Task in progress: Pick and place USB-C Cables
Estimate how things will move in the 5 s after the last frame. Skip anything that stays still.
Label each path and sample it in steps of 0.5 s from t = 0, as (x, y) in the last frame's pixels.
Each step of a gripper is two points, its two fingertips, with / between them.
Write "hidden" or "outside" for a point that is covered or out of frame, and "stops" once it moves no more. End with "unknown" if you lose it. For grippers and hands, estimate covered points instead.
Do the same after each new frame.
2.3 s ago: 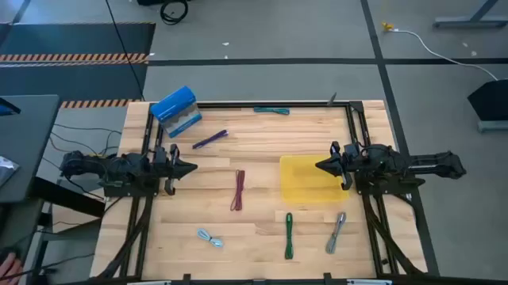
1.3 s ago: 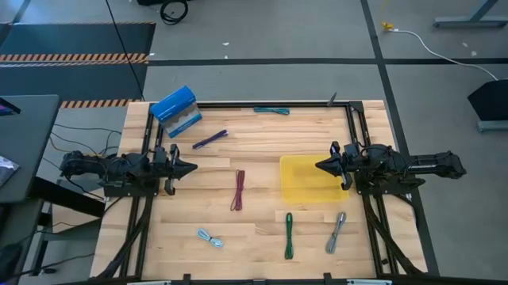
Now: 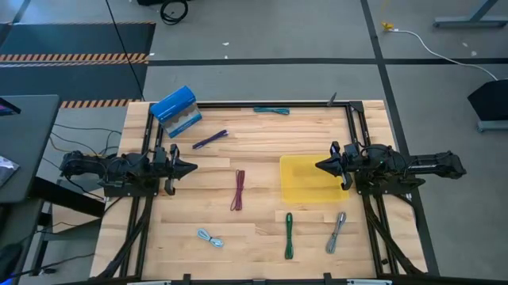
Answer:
robot's left gripper: (198, 167)/(198, 167) (186, 152)/(186, 152) (196, 144)/(196, 144) (214, 123)/(214, 123) (214, 115)/(215, 118) (200, 102)/(210, 111) (216, 118)/(224, 127) (217, 121)/(224, 130) (214, 132)/(220, 140) (212, 135)/(216, 144) (204, 137)/(210, 146)
robot's right gripper: (316, 165)/(316, 164) (319, 158)/(319, 157) (335, 121)/(335, 120) (319, 83)/(318, 82) (295, 78)/(294, 77) (269, 116)/(272, 110) (279, 134)/(283, 127) (285, 139)/(288, 132) (291, 145)/(296, 139) (293, 148)/(297, 142) (293, 150)/(297, 144)

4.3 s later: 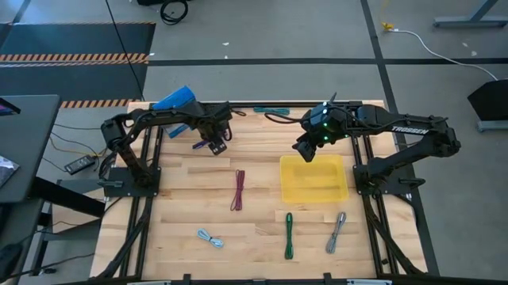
dark purple bundled cable: (210, 139) (215, 142) (220, 145) (225, 148) (265, 116) (279, 109) (281, 106) (279, 101) (280, 109) (277, 109) (284, 117)
robot's left gripper: (211, 137)/(217, 145) (208, 137)/(213, 146) (206, 144)/(211, 152) (222, 152)/(222, 153) (265, 125)/(265, 126) (277, 110)/(277, 111) (283, 120)/(284, 121) (277, 111)/(278, 112) (279, 117)/(279, 118) (279, 119)/(279, 120) (267, 119)/(269, 122)
robot's right gripper: (293, 147)/(297, 141) (293, 149)/(297, 143) (293, 152)/(297, 146) (294, 152)/(297, 146) (300, 130)/(304, 125) (286, 107)/(289, 102) (283, 111)/(286, 105) (289, 110)/(290, 104) (282, 106)/(284, 100) (276, 105)/(277, 100) (280, 109)/(280, 108)

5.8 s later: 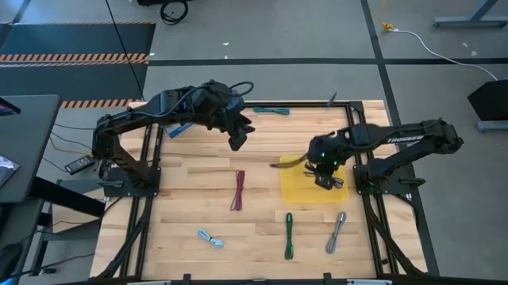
dark purple bundled cable: (324, 176) (319, 186) (314, 190) (309, 192) (305, 195) stops
maroon bundled cable: (238, 190) (238, 190) (238, 190) (238, 190) (238, 190) (238, 190) (238, 190) (242, 190) (249, 191) stops
robot's left gripper: (251, 122)/(254, 129) (236, 122)/(241, 127) (237, 125)/(243, 130) (230, 153)/(238, 157) (236, 171)/(248, 177) (240, 175)/(252, 180) (232, 189)/(244, 194) (236, 191)/(246, 194) (257, 184)/(258, 184) (248, 170)/(252, 171) (240, 185)/(254, 187)
robot's right gripper: (315, 175)/(315, 174) (311, 183)/(311, 181) (310, 188)/(312, 179) (302, 158)/(306, 150) (312, 132)/(316, 125) (319, 134)/(322, 127) (319, 135)/(321, 129) (318, 141)/(318, 134) (321, 140)/(321, 131) (328, 132)/(328, 126) (329, 142)/(329, 135)

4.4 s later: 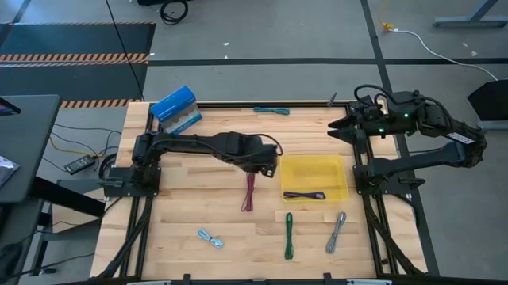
maroon bundled cable: (249, 191) (249, 191) (249, 191) (256, 181) (267, 165) (277, 148) (283, 138) (285, 138) (313, 153) (323, 169) (303, 184)
robot's left gripper: (255, 166)/(255, 166) (240, 184)/(253, 187) (246, 189)/(257, 190) (245, 191)/(246, 191) (270, 164)/(270, 164) (285, 132)/(286, 132) (287, 138)/(287, 138) (286, 138)/(287, 140) (272, 143)/(277, 147) (263, 157)/(268, 161) (228, 189)/(233, 197)
robot's right gripper: (328, 133)/(328, 126) (328, 138)/(328, 131) (330, 144)/(329, 137) (330, 144)/(329, 137) (326, 137)/(327, 131) (296, 126)/(296, 121) (284, 126)/(285, 121) (280, 124)/(281, 122) (304, 147)/(304, 146) (314, 168)/(314, 167) (304, 179)/(305, 174)

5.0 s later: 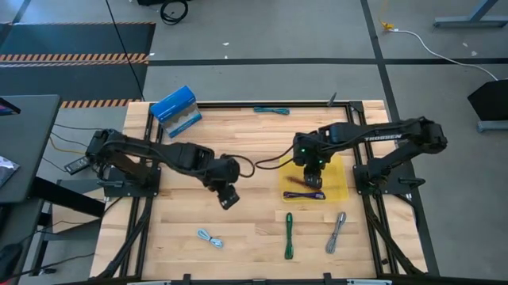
pale blue bundled cable: (210, 237) (210, 237) hidden hidden hidden (288, 185) (300, 157) (313, 137) (316, 137) (318, 145) (322, 166)
robot's left gripper: (228, 189)/(233, 197) (214, 213)/(214, 223) (216, 235)/(213, 245) (218, 239)/(215, 248) (221, 238)/(220, 241) (284, 200)/(284, 204) (310, 144)/(311, 147) (317, 130)/(318, 132) (320, 128)/(322, 130) (311, 133)/(316, 140) (304, 147)/(310, 156)
robot's right gripper: (304, 179)/(305, 174) (307, 176)/(308, 168) (310, 160)/(311, 154) (317, 165)/(317, 161) (321, 175)/(319, 170) (319, 170)/(316, 163) (316, 153)/(313, 144) (316, 151)/(313, 141) (308, 146)/(307, 136) (309, 154)/(309, 153) (329, 174)/(329, 173)

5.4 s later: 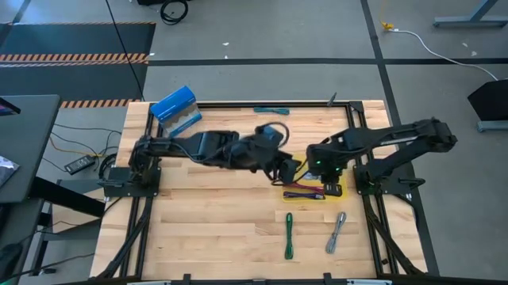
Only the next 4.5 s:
pale blue bundled cable: (316, 176) (309, 189) stops
dark green bundled cable: (289, 236) (289, 236) (289, 236) (289, 236) (289, 236) (289, 236) (289, 238) (304, 222) (322, 178) (332, 148)
robot's left gripper: (292, 157)/(300, 163) (275, 167)/(285, 171) (282, 194)/(293, 197) (281, 218)/(292, 220) (281, 222)/(292, 224) (284, 223)/(294, 224) (287, 225)/(288, 225) (308, 223)/(309, 223) (321, 163)/(322, 163) (333, 136)/(333, 136)
robot's right gripper: (322, 184)/(322, 183) (318, 186)/(318, 177) (337, 185)/(338, 176) (350, 183)/(349, 176) (352, 183)/(351, 175) (352, 182)/(351, 175) (351, 181)/(350, 174) (350, 180)/(349, 173) (340, 169)/(336, 161) (332, 157)/(330, 148)

